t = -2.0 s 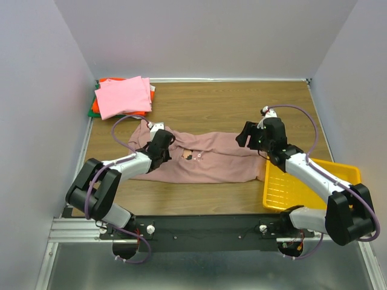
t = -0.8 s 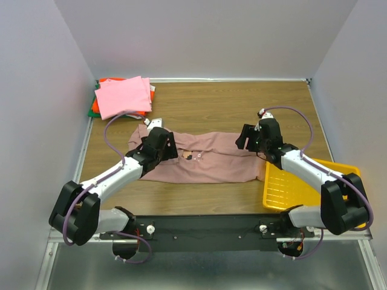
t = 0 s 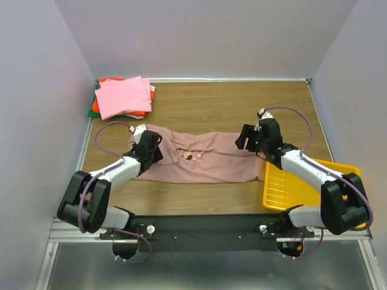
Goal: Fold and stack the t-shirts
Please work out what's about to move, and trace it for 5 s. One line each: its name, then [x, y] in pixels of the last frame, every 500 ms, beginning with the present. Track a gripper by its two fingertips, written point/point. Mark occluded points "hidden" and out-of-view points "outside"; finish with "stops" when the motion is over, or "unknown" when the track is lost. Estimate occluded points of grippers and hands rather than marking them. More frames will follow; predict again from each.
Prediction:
robot's left gripper: [149, 158]/[159, 154] [157, 144]/[163, 142] [156, 143]/[163, 141] [139, 157]/[145, 153] [146, 154]/[151, 151] [151, 152]/[151, 152] [147, 149]/[147, 149] [142, 152]/[142, 152] [139, 157]/[142, 155] [128, 156]/[144, 143] [139, 150]/[156, 141]
robot's right gripper: [236, 142]/[250, 143] [236, 142]/[250, 144] [236, 144]/[250, 146] [235, 145]/[249, 146] [235, 145]/[249, 146] [235, 145]/[249, 146] [235, 145]/[249, 146] [235, 146]/[249, 147] [235, 146]/[249, 148] [226, 149]/[239, 149] [173, 166]/[184, 161]

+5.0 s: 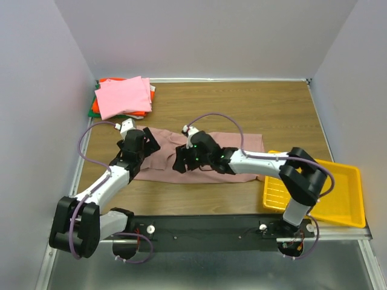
dusty pink t-shirt: [195, 157] [195, 157] [195, 157] [195, 157] [195, 157] [195, 157] [195, 157] [195, 157] [197, 156] [200, 160] [199, 169]
robot's left gripper: [139, 150]/[156, 141] [135, 153]/[150, 143] [137, 152]/[153, 142] [138, 152]/[153, 142] [138, 153]/[153, 143] [138, 154]/[154, 144] [136, 148]/[152, 138] [151, 143]/[168, 135] [164, 145]/[179, 138] [173, 132]/[188, 127] [178, 122]/[193, 117]
robot's right gripper: [173, 166]/[184, 161] [160, 171]/[170, 167] [157, 168]/[165, 164] [161, 166]/[161, 166] [161, 164]/[161, 164] [167, 168]/[167, 168] [167, 170]/[177, 166] [196, 140]/[213, 137] [212, 147]/[229, 146] [211, 157]/[227, 157] [204, 179]/[220, 177]

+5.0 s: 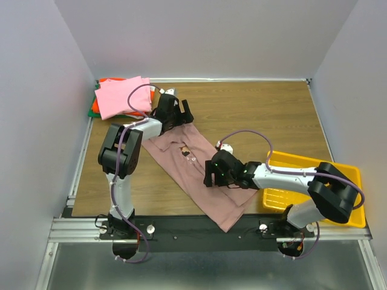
dusty pink t-shirt: [199, 170] [200, 167] [202, 161] [202, 157] stops
robot's left gripper: [177, 121]/[193, 117] [167, 135]/[184, 130] [178, 123]/[194, 120] [191, 114]/[206, 113] [195, 105]/[210, 106] [193, 94]/[209, 96] [184, 140]/[203, 141] [178, 177]/[196, 176] [177, 199]/[195, 198] [178, 219]/[192, 219] [180, 224]/[191, 222]
robot's right gripper: [205, 180]/[221, 178] [211, 176]/[228, 173] [216, 184]/[233, 183] [210, 186]/[226, 186] [203, 187]/[219, 187] [210, 192]/[226, 190] [225, 197]/[241, 196] [232, 205]/[244, 205] [235, 209]/[237, 209] stops

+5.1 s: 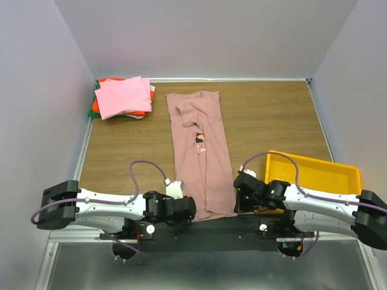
dusty pink t-shirt: [201, 157] [201, 157] [201, 155] [200, 144] [200, 138] [199, 132] [199, 129] stops
robot's left gripper: [181, 223]/[190, 222] [184, 221]/[184, 221] [188, 214]/[188, 214] [191, 187]/[191, 187] [186, 165]/[186, 165] [179, 145]/[179, 145] [178, 135]/[178, 135] [167, 126]/[184, 121] [167, 153]/[182, 150] [171, 163]/[183, 161] [177, 164]/[187, 162]
robot's right gripper: [235, 209]/[235, 209] [235, 209]/[235, 209] [232, 200]/[232, 200] [230, 177]/[230, 177] [227, 153]/[227, 153] [226, 133]/[226, 133] [224, 127]/[224, 127] [218, 121]/[233, 121] [223, 146]/[236, 145] [227, 154]/[238, 154] [228, 157]/[233, 157]

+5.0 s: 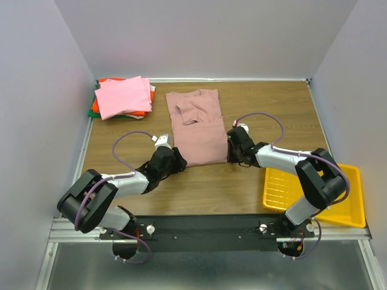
dusty pink t-shirt: [199, 128] [199, 128] [199, 128] [198, 128] [199, 133] [203, 143] [206, 149] [207, 142] [207, 136] [205, 131] [204, 129]
robot's left gripper: [177, 164]/[187, 162] [176, 166]/[184, 164] [177, 165]/[183, 163] [181, 166]/[185, 165] [182, 169]/[182, 169] [191, 183]/[191, 183] [200, 181]/[200, 181] [203, 167]/[203, 167] [197, 151]/[197, 151] [186, 139]/[186, 139] [180, 132]/[180, 132]
robot's right gripper: [228, 157]/[233, 157] [226, 156]/[231, 156] [226, 156]/[231, 156] [226, 156]/[230, 156] [231, 161]/[231, 161] [239, 169]/[239, 169] [244, 158]/[244, 158] [242, 133]/[242, 133] [231, 111]/[231, 111] [218, 97]/[218, 97] [213, 95]/[213, 95]

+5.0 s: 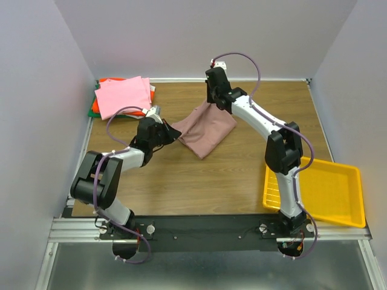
dusty pink t-shirt: [204, 129] [205, 129] [205, 129] [206, 133] [207, 137] [208, 140] [209, 140] [209, 140] [203, 135] [187, 124] [179, 122]
robot's left gripper: [180, 132]/[180, 132] [171, 132]/[182, 126] [172, 133]/[187, 129] [176, 152]/[191, 147] [179, 152]/[193, 148] [183, 150]/[196, 146] [197, 148]/[208, 144] [201, 149]/[201, 149] [187, 136]/[187, 136] [170, 122]/[170, 122] [168, 137]/[168, 137]
robot's right gripper: [213, 95]/[213, 95] [205, 95]/[216, 94] [207, 111]/[221, 109] [203, 130]/[215, 127] [204, 139]/[216, 137] [207, 144]/[219, 143] [207, 146]/[219, 144] [208, 150]/[220, 149] [212, 151]/[225, 150] [215, 151]/[229, 149] [214, 150]/[228, 148]

